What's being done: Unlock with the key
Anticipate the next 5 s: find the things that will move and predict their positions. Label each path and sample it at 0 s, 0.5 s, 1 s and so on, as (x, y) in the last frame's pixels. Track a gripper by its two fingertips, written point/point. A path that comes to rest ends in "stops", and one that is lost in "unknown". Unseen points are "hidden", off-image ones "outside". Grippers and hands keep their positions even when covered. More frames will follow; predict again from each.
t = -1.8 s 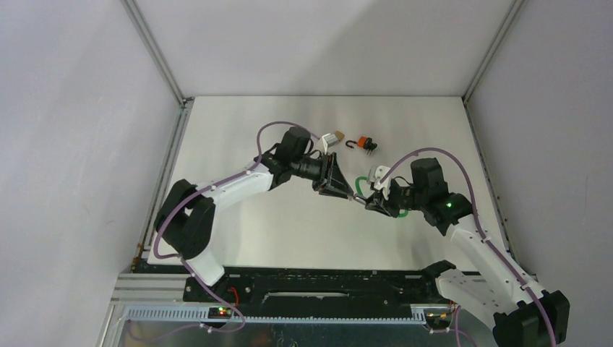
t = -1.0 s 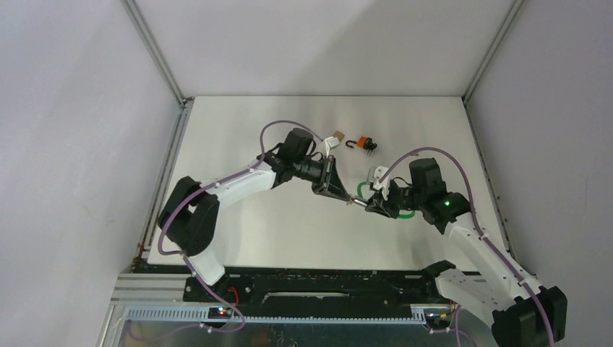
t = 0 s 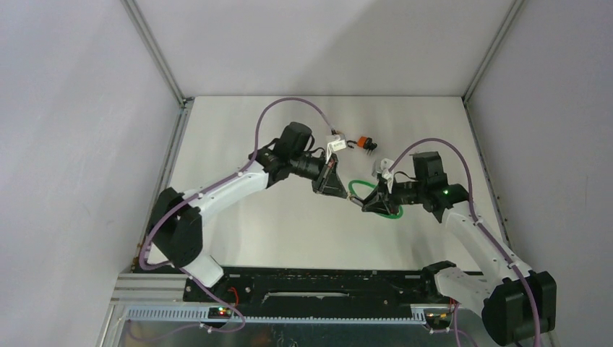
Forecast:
green cable lock: (374, 199) (373, 199) (372, 198) (364, 197) (361, 198) (361, 201) (359, 202) (349, 195) (340, 191) (321, 195) (307, 193)
silver cable lock keys: (349, 197) (349, 196) (352, 188) (353, 178) (353, 175) (354, 174) (358, 171) (379, 158) (394, 154) (351, 163) (319, 157)
robot's left gripper: (347, 196)/(347, 196) (348, 195)/(348, 198) (339, 178)/(342, 197) (340, 166)/(340, 192) (356, 180)/(355, 187) (355, 185)/(355, 185) (349, 190)/(349, 190) (336, 188)/(336, 188) (291, 167)/(291, 167) (278, 179)/(278, 179) (272, 180)/(274, 180)
robot's right gripper: (362, 207)/(363, 203) (363, 206)/(363, 202) (367, 199)/(367, 196) (366, 192)/(365, 188) (365, 190)/(365, 187) (372, 186)/(372, 183) (368, 190)/(368, 187) (379, 177)/(380, 174) (395, 171)/(397, 171) (397, 184)/(399, 184) (396, 182)/(397, 182)

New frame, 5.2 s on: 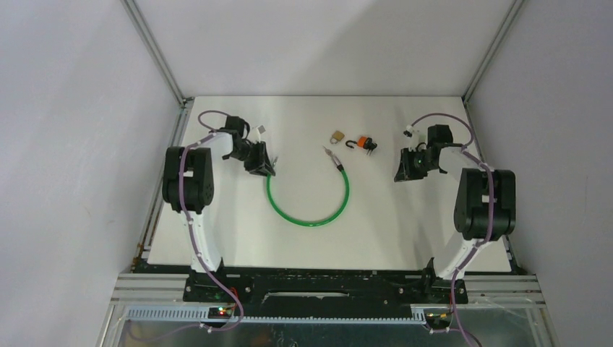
robot's left gripper: (271, 175)/(274, 174) (247, 162)/(251, 161) (273, 163)/(285, 167) (274, 155)/(290, 161) (246, 147)/(267, 153) (250, 156)/(270, 163) (254, 160)/(272, 166) (255, 161)/(273, 167) (256, 161)/(274, 167) (257, 161)/(273, 166) (275, 155)/(288, 163)
robot's right gripper: (396, 179)/(399, 179) (402, 173)/(406, 172) (399, 176)/(412, 170) (384, 174)/(399, 162) (380, 143)/(396, 134) (415, 153)/(430, 152) (415, 152)/(422, 152) (416, 151)/(420, 151) (417, 152)/(420, 152) (418, 152)/(418, 152) (408, 141)/(408, 141)

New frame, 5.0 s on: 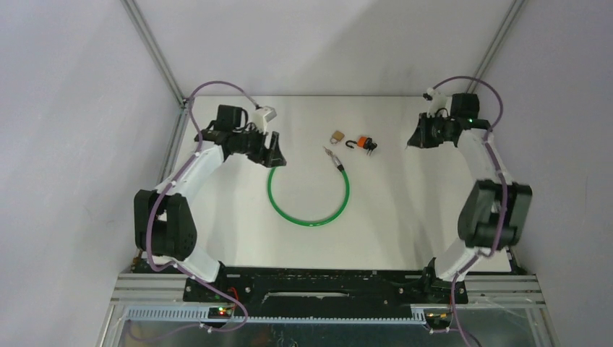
small silver key: (406, 147) (384, 157) (366, 167) (364, 179) (362, 187) (364, 190) (365, 189) (366, 186) (361, 189) (361, 194) (361, 196)
robot's left gripper: (272, 156)/(286, 163) (344, 145)/(353, 162) (359, 159)/(361, 180) (364, 182)/(360, 202) (365, 196)/(363, 201) (366, 198)/(365, 200) (366, 196)/(366, 196) (364, 191)/(364, 191) (358, 191)/(358, 191) (357, 202)/(357, 202) (358, 198)/(358, 198)
robot's right gripper: (408, 143)/(408, 143) (385, 145)/(385, 145) (366, 162)/(366, 162) (362, 175)/(362, 175) (363, 182)/(363, 182) (364, 186)/(364, 186) (367, 185)/(367, 185) (371, 186)/(371, 185) (370, 199)/(370, 192) (365, 196)/(366, 184) (359, 195)/(360, 188)

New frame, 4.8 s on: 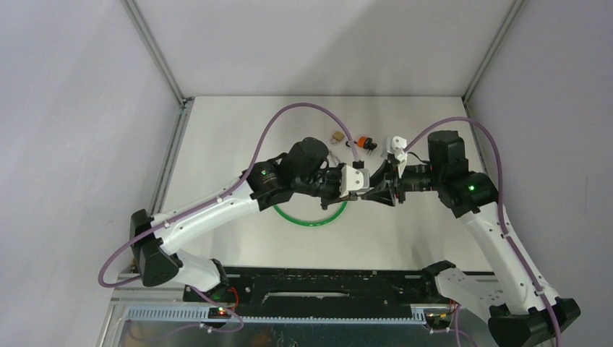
small silver key: (361, 197) (361, 196) (361, 196) (361, 196) (361, 196) (363, 195) (365, 194) (368, 193) (377, 187) (387, 188) (392, 187)
robot's left gripper: (358, 199)/(358, 199) (358, 198)/(358, 198) (357, 197)/(357, 197) (357, 197)/(357, 197) (357, 197)/(357, 197) (357, 197)/(357, 197) (356, 196)/(356, 196) (356, 186)/(356, 197) (337, 155)/(345, 183) (325, 130)/(341, 142) (333, 129)/(347, 133)
robot's right gripper: (361, 196)/(362, 186) (359, 193)/(359, 192) (359, 195)/(359, 190) (360, 194)/(361, 186) (358, 193)/(359, 189) (358, 193)/(358, 192) (358, 192)/(358, 192) (361, 189)/(361, 189) (380, 183)/(380, 183) (389, 188)/(389, 188) (395, 184)/(395, 184)

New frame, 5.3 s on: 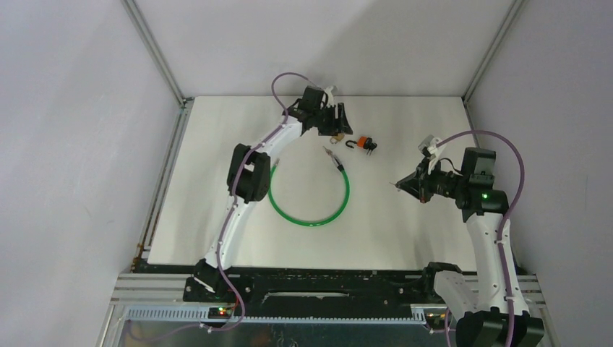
green cable lock: (308, 190) (308, 190) (308, 190) (308, 190) (308, 190) (308, 190) (306, 188) (302, 186) (301, 185) stops
brass padlock: (337, 137) (337, 138) (337, 139) (339, 143) hidden hidden hidden hidden hidden hidden (325, 229)
robot's left gripper: (338, 134)/(351, 132) (336, 139)/(348, 135) (336, 140)/(348, 136) (337, 145)/(350, 140) (350, 161)/(364, 160) (361, 197)/(375, 205) (342, 213)/(352, 230) (335, 213)/(343, 231) (328, 220)/(336, 239) (320, 221)/(328, 240) (312, 217)/(322, 234)

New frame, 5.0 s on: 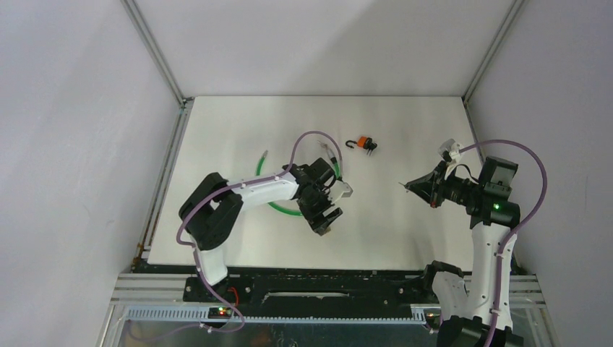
small silver key: (403, 185) (403, 185) (403, 185) (403, 185) (403, 185) (403, 185) (403, 185) (403, 185) (393, 198) (379, 214) (353, 220)
robot's left gripper: (312, 216)/(323, 234) (319, 205)/(316, 228) (328, 218)/(313, 232) (333, 220)/(315, 230) (331, 222)/(315, 231) (327, 225)/(315, 231) stops
robot's right gripper: (406, 184)/(406, 184) (406, 184)/(406, 184) (406, 184)/(406, 184) (406, 184)/(406, 184) (407, 184)/(407, 184) (406, 184)/(406, 184) (406, 184)/(406, 184) (406, 185)/(406, 185) (407, 186)/(407, 186) (381, 212)/(381, 212) (355, 219)/(355, 219)

